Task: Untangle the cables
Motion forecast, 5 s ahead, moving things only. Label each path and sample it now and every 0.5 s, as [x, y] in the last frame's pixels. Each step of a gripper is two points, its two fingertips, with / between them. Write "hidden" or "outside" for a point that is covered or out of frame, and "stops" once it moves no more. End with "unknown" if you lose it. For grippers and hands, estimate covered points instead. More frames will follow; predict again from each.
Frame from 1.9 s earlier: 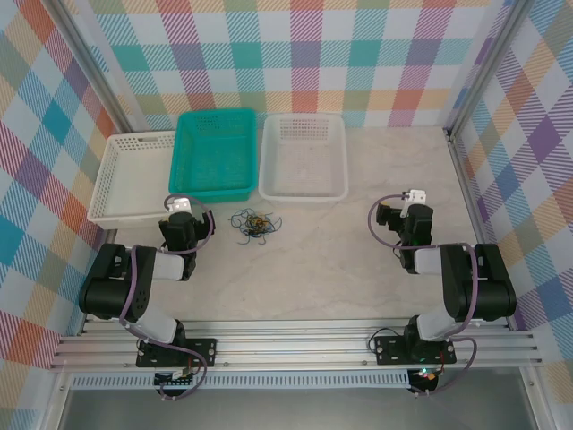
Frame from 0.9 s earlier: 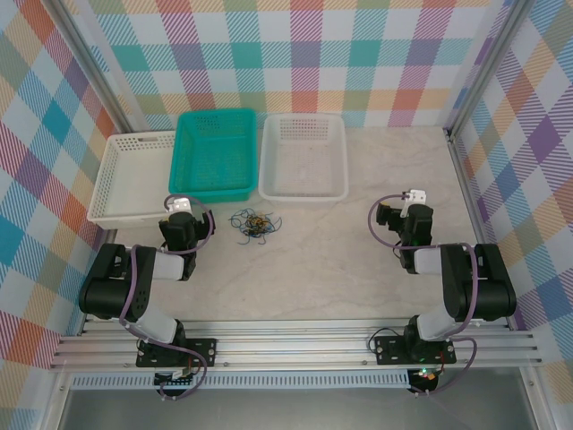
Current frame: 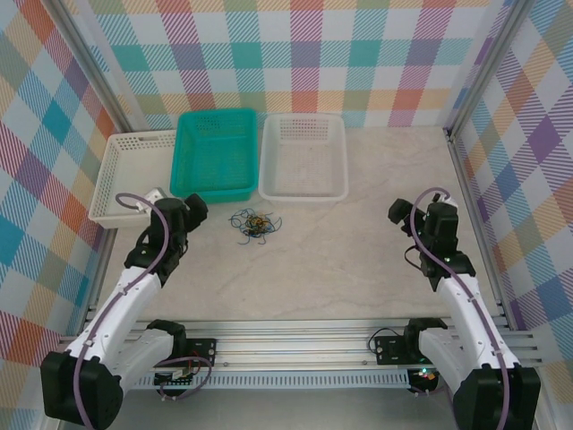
tangled multicolour cable bundle: [256, 224] [256, 224] [257, 225] [263, 228] [273, 233] [305, 249] [319, 255] stops
thin blue cable: [260, 228] [260, 228] [261, 228] [268, 230] [280, 236] [313, 254] [330, 261] [333, 259] [331, 256] [329, 252] [327, 250]
thin black cable: [257, 226] hidden hidden hidden hidden [315, 257] [317, 257] [319, 257] [318, 257] [318, 257] [316, 261]
robot's left gripper: [167, 220]/[194, 200] [220, 244]/[246, 228] [235, 231]/[264, 222] [245, 229]/[259, 226] [264, 236]/[265, 236] [303, 258]/[303, 258] [314, 254]/[315, 253] [313, 255]/[314, 255] [312, 258]/[313, 258] [302, 256]/[326, 262] [309, 248]/[329, 259]
robot's right gripper: [399, 204]/[426, 221] [382, 226]/[403, 248] [382, 228]/[401, 251] [380, 225]/[402, 245] [377, 226]/[401, 244] [356, 239]/[371, 257] [348, 251]/[356, 269] [346, 247]/[350, 259] [343, 256]/[343, 256] [337, 242]/[337, 242] [334, 236]/[334, 236]

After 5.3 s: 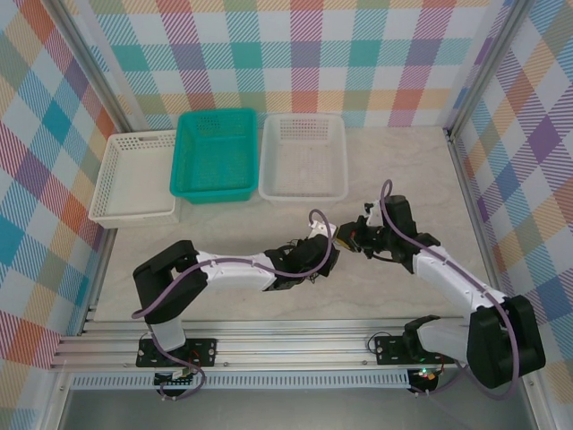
tangled multicolour cable bundle: [315, 258] [312, 261] [309, 263] [304, 263] [291, 260] [274, 259] [269, 259] stops
thin blue cable: [326, 249] [328, 242] [337, 229] [353, 219] [392, 212] [427, 210] [398, 203] [360, 185] [340, 146] [311, 136] [298, 173]
thin black cable: [314, 265] [313, 269] [310, 271] [307, 271] [293, 268] [277, 267] stops
robot's left gripper: [321, 244]/[333, 250] [315, 246]/[328, 250] [306, 249]/[321, 252] [301, 249]/[316, 252] [285, 249]/[304, 251] [254, 250]/[277, 250] [266, 235]/[296, 239] [230, 228]/[261, 219] [198, 260]/[225, 243] [208, 262]/[235, 246] [220, 258]/[247, 243]
robot's right gripper: [334, 236]/[334, 236] [339, 225]/[339, 225] [360, 205]/[360, 206] [381, 190]/[381, 190] [423, 187]/[423, 187] [467, 183]/[467, 183] [410, 178]/[410, 178] [376, 159]/[376, 160] [354, 106]/[354, 106] [322, 89]/[322, 89] [307, 120]/[334, 123]

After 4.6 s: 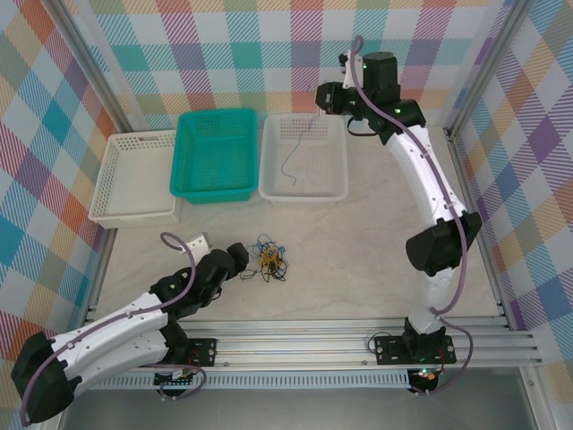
tangled multicolour cable bundle: [269, 259] [269, 259] [269, 259] [270, 260] [270, 261] [309, 260] stops
thin blue cable: [303, 139] [297, 182] stops
thin black cable: [274, 268] [274, 268] [275, 268] [276, 268] [277, 268] [319, 257] stops
robot's left gripper: [211, 263]/[238, 248] [223, 258]/[250, 244] [241, 250]/[270, 239] [251, 258]/[279, 246] [270, 264]/[296, 252] [307, 263]/[331, 253] [295, 254]/[322, 246] [302, 270]/[321, 273] [304, 271]/[313, 273] [307, 273]/[308, 273] [308, 258]/[309, 258]
robot's right gripper: [316, 94]/[321, 94] [309, 126]/[337, 130] [331, 167]/[360, 170] [338, 206]/[363, 213] [338, 229]/[357, 242] [336, 229]/[353, 243] [336, 233]/[354, 248] [333, 237]/[352, 253] [330, 237]/[349, 253] [329, 237]/[348, 253] [322, 233]/[343, 242]

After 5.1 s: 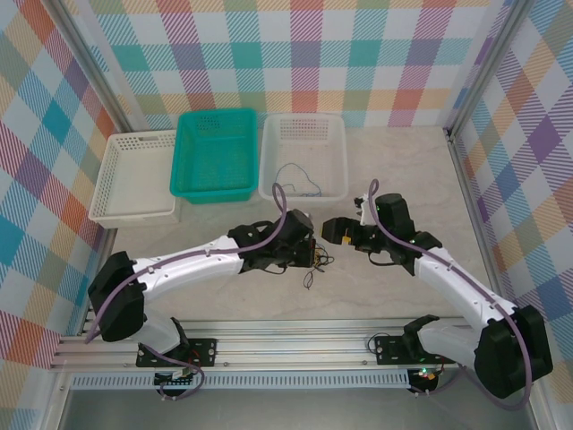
tangled multicolour cable bundle: [310, 260] [310, 260] [310, 260] [310, 260] [312, 263] [308, 251] [311, 260] [311, 254] [320, 252] [330, 258] [333, 262]
thin black cable: [320, 258] [320, 258] [320, 258] [320, 258] [322, 263] [321, 247] [323, 244] [327, 239] [331, 238] [323, 231] [304, 220]
robot's left gripper: [309, 253]/[310, 253] [308, 241]/[317, 242] [296, 272]/[311, 279] [304, 273]/[309, 275] [311, 260]/[312, 261] [315, 236]/[316, 236] [324, 229]/[324, 229] [330, 226]/[331, 226] [331, 227]/[331, 227] [308, 217]/[309, 217] [269, 201]/[270, 201]
robot's right gripper: [321, 231]/[341, 237] [323, 237]/[344, 234] [333, 230]/[357, 232] [335, 230]/[359, 232] [332, 238]/[356, 239] [328, 244]/[349, 240] [326, 247]/[346, 234] [313, 239]/[336, 224] [307, 229]/[323, 224] [329, 236]/[343, 238] [340, 240]/[355, 244]

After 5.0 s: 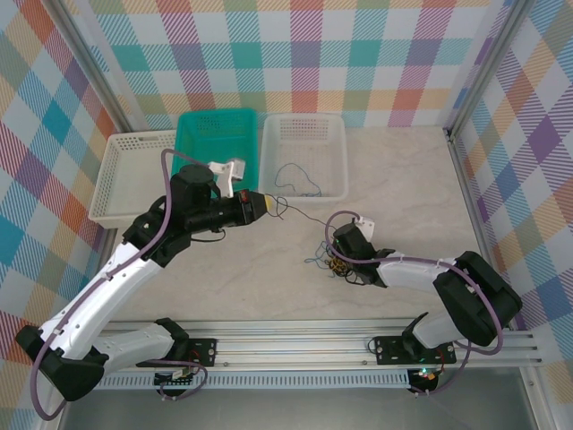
tangled multicolour cable bundle: [333, 262] [343, 258] [346, 257] [357, 251] [363, 248] stops
thin black cable: [304, 220] [285, 216] [269, 215] [255, 212] hidden [181, 231] [187, 195] [189, 156] [196, 110] [199, 145] [207, 162]
robot's left gripper: [269, 202]/[269, 201] [233, 202]/[234, 202] [203, 203]/[204, 202] [165, 204]/[166, 204] [137, 209]/[138, 208] [167, 202]/[168, 202] [165, 166]/[166, 166] [158, 93]/[158, 92] [168, 56]/[169, 55] [188, 99]/[189, 99] [184, 125]/[207, 120]
robot's right gripper: [340, 240]/[355, 244] [348, 241]/[365, 246] [353, 240]/[372, 248] [364, 238]/[385, 248] [379, 240]/[400, 253] [362, 223]/[392, 234] [361, 217]/[392, 225] [362, 217]/[393, 226] [362, 218]/[393, 226] [360, 222]/[391, 230] [358, 224]/[388, 232]

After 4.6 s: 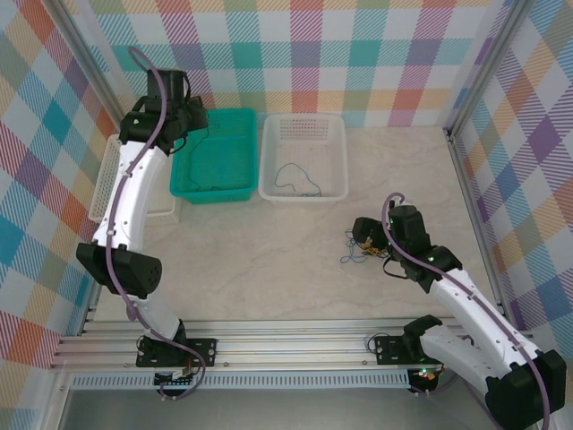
tangled multicolour cable bundle: [365, 247] [365, 247] [365, 247] [365, 247] [365, 247] [364, 246] [361, 244] [350, 243] [330, 247] [324, 252] [334, 254]
thin black cable: [200, 157] [209, 164] [218, 171] [224, 175] stops
robot's left gripper: [190, 112]/[191, 111] [183, 128]/[215, 121] [196, 146]/[227, 136] [209, 163]/[237, 150] [221, 200]/[247, 186] [226, 205]/[252, 191] [232, 208]/[258, 194] [246, 213]/[273, 205] [265, 236]/[294, 233] [269, 247]/[298, 245] [277, 255]/[307, 252]
robot's right gripper: [360, 224]/[390, 232] [358, 224]/[388, 233] [358, 226]/[387, 236] [366, 233]/[394, 244] [368, 234]/[396, 246] [368, 245]/[389, 254] [366, 247]/[377, 251] [355, 249]/[358, 250] [333, 256]/[335, 256] [326, 255]/[342, 260] [338, 247]/[354, 255]

